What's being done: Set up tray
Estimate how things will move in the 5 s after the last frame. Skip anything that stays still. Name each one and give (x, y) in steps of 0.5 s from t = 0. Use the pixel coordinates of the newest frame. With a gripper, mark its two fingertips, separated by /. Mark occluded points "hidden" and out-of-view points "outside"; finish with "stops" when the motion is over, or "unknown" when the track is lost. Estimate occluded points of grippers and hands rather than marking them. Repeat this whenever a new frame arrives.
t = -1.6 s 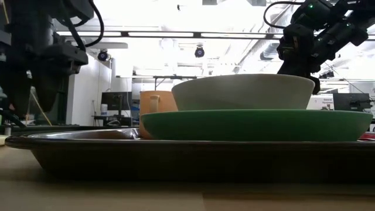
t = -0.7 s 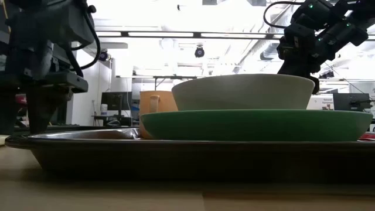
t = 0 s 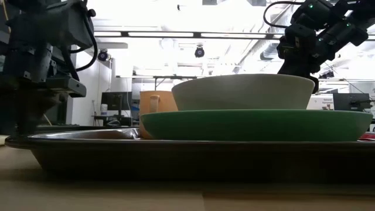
cream-handled knife: (13, 140) (13, 140) (13, 140) (20, 138) (34, 130) (51, 116) (84, 94) (109, 65) (130, 35) (159, 23) (194, 21)
robot's left gripper: outside/(15, 153) (1, 154)/(8, 153) (8, 148)/(12, 148) (11, 146)/(16, 146) (32, 136)/(36, 136) (56, 118)/(60, 117) (88, 98)/(90, 96) (116, 69)/(118, 67) (135, 32)/(137, 30) (163, 23)/(165, 20) (194, 20)/(196, 18)
robot's right gripper: (271, 85)/(273, 90) (271, 85)/(273, 90) (271, 86)/(272, 90) (271, 86)/(272, 90) (271, 86)/(272, 90) (268, 83)/(270, 87) (261, 74)/(263, 79) (255, 57)/(255, 63) (249, 36)/(249, 42) (235, 23)/(233, 31) (233, 12)/(230, 20)

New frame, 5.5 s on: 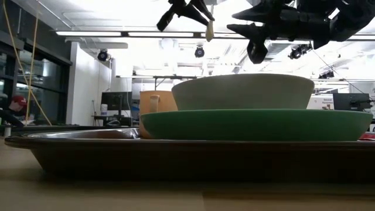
cream-handled knife: (210, 21) (216, 21) (220, 21) (222, 23) (219, 26) (218, 28) (220, 32) (230, 33) (251, 22) (282, 29) (296, 32)
robot's left gripper: (211, 22)/(213, 20) (215, 21)/(217, 19) (223, 22)/(225, 19) (223, 21)/(225, 19) (220, 26)/(222, 23) (218, 28)/(220, 26) (218, 28)/(220, 26) (215, 33)/(217, 31) (211, 38)/(213, 36) (197, 51)/(199, 49) (179, 58)/(181, 58)
robot's right gripper: (231, 16)/(229, 24) (230, 13)/(226, 30) (229, 13)/(225, 32) (212, 14)/(210, 34) (208, 19)/(207, 34) (207, 27)/(207, 33) (208, 31)/(208, 33) (214, 34)/(214, 35) (237, 25)/(237, 26) (268, 30)/(268, 32) (283, 33)/(282, 34)

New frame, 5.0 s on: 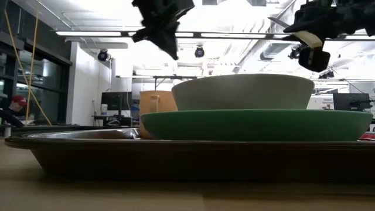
cream-handled knife: (296, 32) (305, 39) (313, 38) (320, 40) (326, 47) (330, 48) (335, 48) (340, 51) (349, 62) (352, 62) (354, 63)
robot's left gripper: (179, 58)/(181, 58) (152, 54)/(154, 54) (141, 63)/(142, 63) (145, 66)/(146, 65) (137, 68)/(138, 67) (125, 70)/(125, 69) (116, 76)/(117, 75) (109, 87)/(109, 86) stops
robot's right gripper: (283, 33)/(282, 34) (293, 41)/(293, 43) (300, 41)/(300, 43) (307, 41)/(307, 43) (313, 45)/(313, 47) (339, 43)/(340, 45) (358, 47)/(358, 50) (354, 43)/(354, 45) (365, 67)/(365, 69) outside outside

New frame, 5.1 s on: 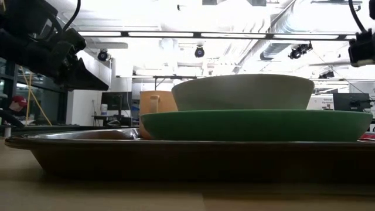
cream-handled knife: (355, 63) (356, 47) (362, 69) (367, 85) (371, 102) (373, 113) (373, 121) (373, 128) hidden hidden (373, 137)
metal tray: (211, 154) (211, 154) (211, 154) (211, 154) (211, 154) (210, 154) (207, 154) (205, 154) stops
robot's left gripper: (108, 88)/(108, 88) (109, 87)/(109, 86) (109, 87)/(109, 86) (109, 87)/(109, 86) (109, 85)/(108, 84) (109, 83)/(109, 82) stops

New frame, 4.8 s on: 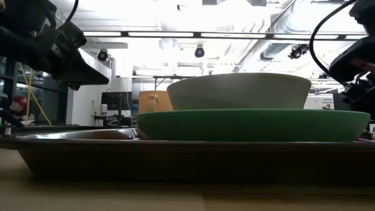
robot's left gripper: (109, 82)/(108, 81) (109, 81)/(108, 80) (108, 81)/(108, 80) (111, 75)/(110, 74) (110, 76)/(109, 75) (109, 76)/(108, 75) (108, 76)/(107, 74) (106, 75)/(105, 73) (105, 69)/(104, 67) (102, 44)/(100, 43) (97, 40)/(94, 39)
robot's right gripper: outside outside outside outside outside outside (359, 46)/(359, 46) (344, 19)/(344, 19) (336, 5)/(336, 5) outside outside

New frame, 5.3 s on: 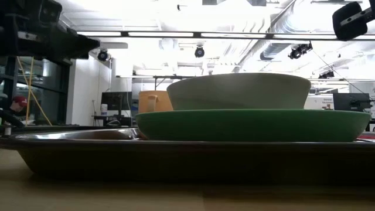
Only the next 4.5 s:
robot's left gripper: (99, 43)/(97, 42) (99, 39)/(97, 38) (100, 49)/(98, 48) (99, 45)/(97, 45) (107, 57)/(106, 57) (104, 74)/(103, 74) (103, 78)/(102, 79) stops
robot's right gripper: outside outside (343, 5)/(342, 5) (334, 12)/(334, 12) (326, 20)/(326, 20) stops

